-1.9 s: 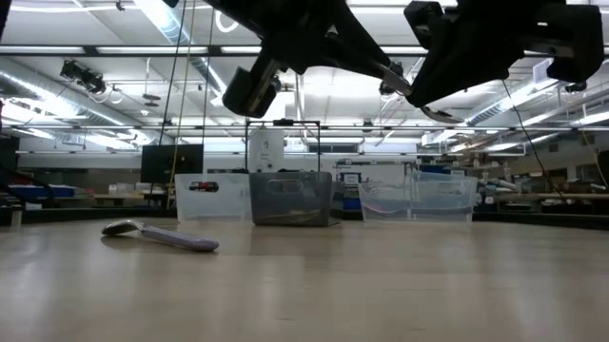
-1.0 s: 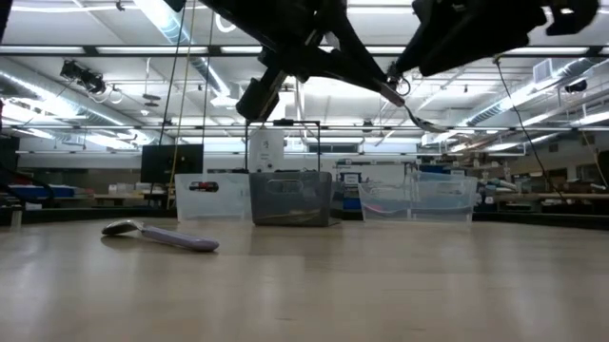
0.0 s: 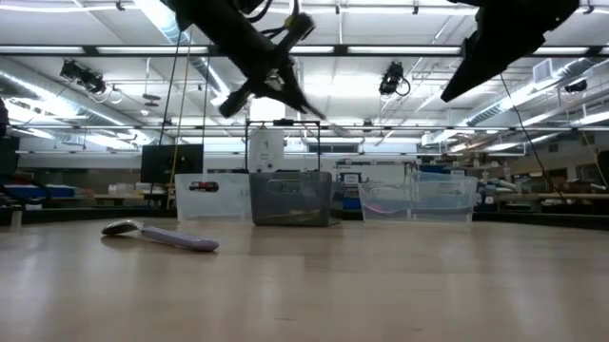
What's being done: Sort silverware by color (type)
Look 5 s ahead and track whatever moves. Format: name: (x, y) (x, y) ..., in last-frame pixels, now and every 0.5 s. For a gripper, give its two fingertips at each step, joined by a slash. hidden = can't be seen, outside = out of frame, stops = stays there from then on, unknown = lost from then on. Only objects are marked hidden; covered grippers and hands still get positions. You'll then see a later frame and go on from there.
gray-handled metal spoon: (335, 128) (291, 137) (265, 152) hidden hidden hidden hidden hidden hidden hidden hidden
robot's left gripper: (311, 109)/(313, 106) (267, 128)/(270, 126) (235, 153)/(237, 152) (221, 182)/(225, 180) (236, 171)/(241, 169) (223, 155)/(238, 151) (218, 135)/(238, 129) (173, 137)/(203, 133) (151, 199)/(192, 195) (103, 216)/(149, 215) (132, 236)/(172, 234)
robot's right gripper: (450, 96)/(444, 102) (411, 98)/(417, 100) (401, 106)/(411, 108) (390, 99)/(402, 104) (370, 75)/(383, 96) (390, 47)/(393, 74) (403, 38)/(398, 64) (411, 30)/(401, 58) (421, 21)/(407, 51) (416, 9)/(402, 41) (417, 8)/(402, 40)

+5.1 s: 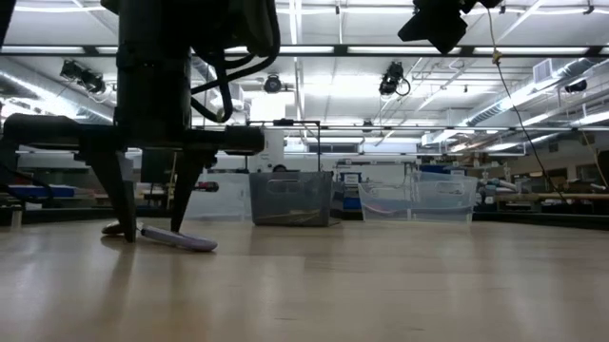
purple-handled metal spoon: (160, 236) (123, 240) (136, 226) (136, 232) stops
robot's left gripper: (135, 241)/(175, 239) (118, 246)/(132, 246) (146, 216)/(153, 215) (194, 178)/(195, 177) (169, 177)/(189, 172) (123, 171)/(146, 157) (136, 170)/(152, 154) (107, 167)/(117, 148) (95, 173)/(89, 161) (151, 203)/(151, 203) (133, 244)/(137, 246)
robot's right gripper: (417, 8)/(401, 40) (417, 9)/(401, 40) (411, 8)/(397, 38) (406, 12)/(394, 40) (406, 16)/(395, 44) (407, 19)/(400, 47) (400, 26)/(396, 51) (401, 25)/(397, 51) (399, 27)/(396, 51) (382, 21)/(384, 45) (383, 20)/(385, 45)

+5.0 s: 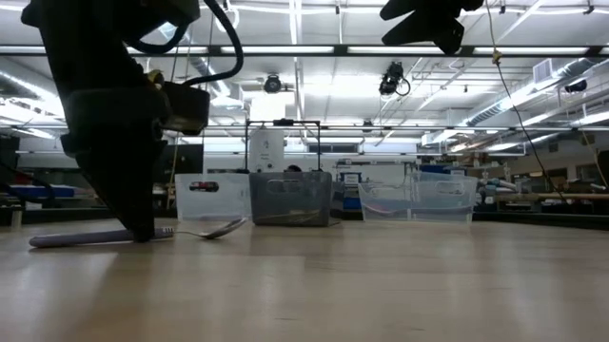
purple-handled metal spoon: (136, 234) (139, 233) (184, 196) (212, 147) (226, 147) (235, 160) hidden hidden hidden hidden hidden
robot's left gripper: (133, 244)/(137, 246) (129, 252)/(131, 253) (182, 201)/(186, 201) (213, 141)/(218, 139) (221, 151)/(224, 150) (238, 157)/(241, 157) (219, 193)/(224, 193) (237, 164)/(248, 158) (224, 128)/(231, 120) (194, 119)/(200, 109) (177, 107)/(184, 96)
robot's right gripper: (383, 20)/(385, 45) (383, 20)/(385, 45) (384, 17)/(385, 43) (383, 12)/(382, 38) (363, 28)/(366, 53) (354, 56)/(363, 74) (354, 60)/(364, 76) (347, 49)/(356, 67) (380, 50)/(386, 65) (430, 67)/(435, 81) (469, 64)/(474, 78)

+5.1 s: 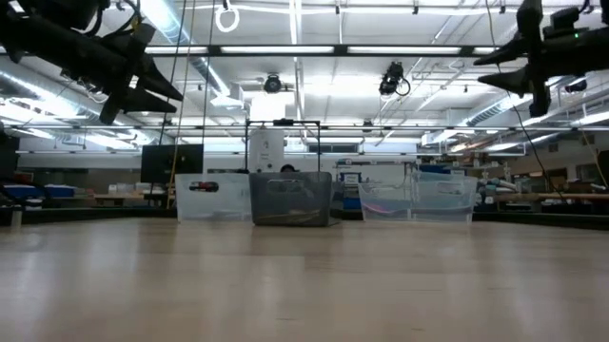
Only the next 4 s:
robot's left gripper: (177, 109)/(184, 98) (177, 121)/(181, 109) (169, 148)/(172, 133) stops
robot's right gripper: (473, 66)/(477, 81) (466, 84)/(469, 100) stops

